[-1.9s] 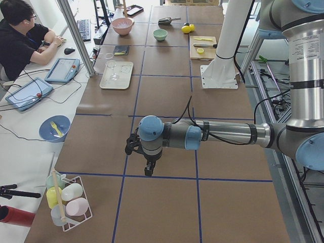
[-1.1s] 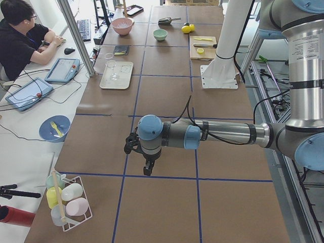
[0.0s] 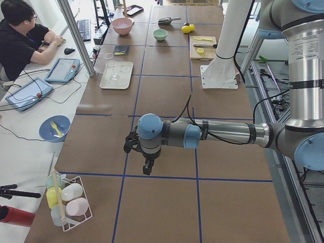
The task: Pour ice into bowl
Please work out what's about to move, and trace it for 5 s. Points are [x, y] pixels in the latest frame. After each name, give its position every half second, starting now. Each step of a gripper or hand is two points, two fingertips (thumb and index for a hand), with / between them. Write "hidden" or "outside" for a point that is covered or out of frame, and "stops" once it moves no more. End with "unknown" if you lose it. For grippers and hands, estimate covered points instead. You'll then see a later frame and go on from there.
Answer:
green bowl: [160, 34] [160, 34] [160, 35] [160, 35] [160, 35] [157, 37] [155, 46] [156, 59] [156, 69] [157, 80] [157, 85]
hand on the left: [52, 33]/[55, 36] [52, 33]/[55, 36] [52, 33]/[55, 36] [52, 33]/[55, 36] [52, 33]/[55, 36] [52, 33]/[55, 36] [40, 30]/[41, 28] [29, 28]/[26, 20] [29, 29]/[27, 22] stops
robot's right gripper: [159, 3]/outside [161, 15]/[158, 12] [162, 29]/[159, 25] [163, 31]/[160, 27] [161, 30]/[160, 29] [155, 30]/[155, 30] [153, 40]/[153, 40] [156, 57]/[156, 57] [157, 74]/[157, 73] [156, 78]/[156, 76] [148, 66]/[148, 60]

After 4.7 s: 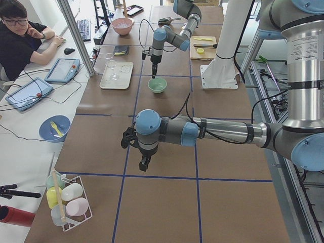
hand on the left: [28, 31]/[27, 24] [29, 32]/[28, 25] [30, 32]/[28, 25] [30, 31]/[28, 24] [29, 29]/[27, 22] [29, 29]/[28, 22] [29, 29]/[28, 21] [29, 28]/[28, 20] [29, 26]/[28, 19] [30, 22]/[28, 15] [30, 18]/[28, 12]
robot's left gripper: [146, 167]/[152, 150] [142, 166]/[150, 149] [135, 159]/[145, 143] [120, 141]/[134, 130] [123, 126]/[134, 114] [136, 128]/[144, 115] [151, 133]/[155, 121] [159, 140]/[161, 127] [160, 142]/[162, 130] [158, 143]/[160, 131] [152, 143]/[153, 131]
robot's right gripper: [154, 77]/[154, 73] [144, 53]/[143, 48] [139, 25]/[136, 20] [148, 6]/[144, 1] [154, 4]/outside [156, 4]/[152, 0] stops

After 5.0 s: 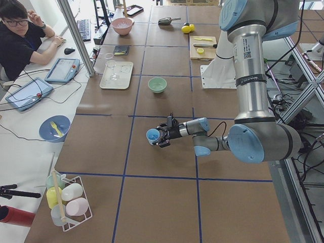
light blue cup: [153, 136] [152, 136] [151, 136] [150, 134] [150, 122] [150, 103] [149, 93] [149, 87] [150, 84] stops
robot's left gripper: [152, 143]/[153, 131] [149, 143]/[150, 131] [149, 145]/[149, 133] [148, 144]/[148, 134] [147, 133]/[148, 125] [145, 110]/[148, 105] [143, 95]/[147, 92] [142, 91]/[147, 92] [144, 84]/[148, 88] [145, 81]/[149, 88] [148, 80]/[151, 87]

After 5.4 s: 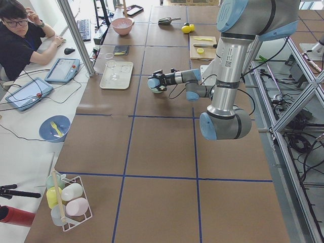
light blue cup: [153, 83] [154, 83] [154, 82] [158, 75] [161, 69] [165, 62] [167, 57] [162, 70] [155, 92] [149, 117] [146, 130]
robot's left gripper: [148, 79]/[151, 87] [149, 79]/[151, 88] [149, 78]/[151, 86] [151, 72]/[153, 79] [156, 74]/[159, 74] [158, 69]/[162, 63] [163, 63]/[167, 54] [159, 75]/[162, 67] [147, 100]/[150, 92] [143, 127]/[145, 118] [142, 140]/[143, 131]

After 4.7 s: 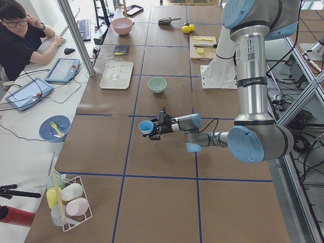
light blue cup: [146, 127] [146, 133] [150, 135] [153, 136] [154, 136] [155, 137] [155, 137] [155, 137] [155, 137] hidden hidden
hand on the left: [29, 21]/[26, 15] [29, 21]/[26, 15] [29, 22]/[26, 15] [28, 22]/[26, 16] [28, 22]/[26, 16] [28, 22]/[26, 16] [28, 26]/[26, 20] [28, 28]/[26, 22] stops
robot's left gripper: [143, 135]/[144, 126] [143, 142]/[143, 133] [147, 142]/[148, 133] [150, 144]/[152, 132] [151, 142]/[153, 130] [149, 136]/[153, 124] [135, 135]/[143, 126] [119, 149]/[130, 139] [126, 176]/[133, 160] [144, 179]/[148, 161] [144, 178]/[148, 160]
robot's right gripper: [162, 1]/outside [162, 1]/outside [162, 1]/outside [162, 1]/outside [161, 1]/outside [161, 1]/outside [160, 0]/outside outside outside [158, 3]/outside [155, 17]/[151, 15]

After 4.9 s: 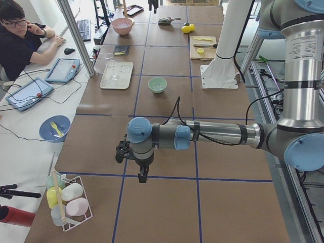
green bowl: [157, 85] [157, 85] [157, 85] [157, 83] [154, 75] [151, 67] [151, 58] [155, 46] [160, 35] stops
robot's left gripper: [145, 179]/[148, 161] [143, 175]/[147, 157] [142, 172]/[146, 154] stops
robot's right gripper: [156, 12]/[152, 9] [155, 36]/[153, 32] [154, 65]/[153, 59] [155, 78]/[155, 71] [157, 80]/[157, 77] [154, 73]/[154, 73] [149, 48]/[149, 48] [152, 32]/[152, 32] [158, 31]/[158, 31] [160, 32]/[159, 31] [156, 22]/[154, 18]

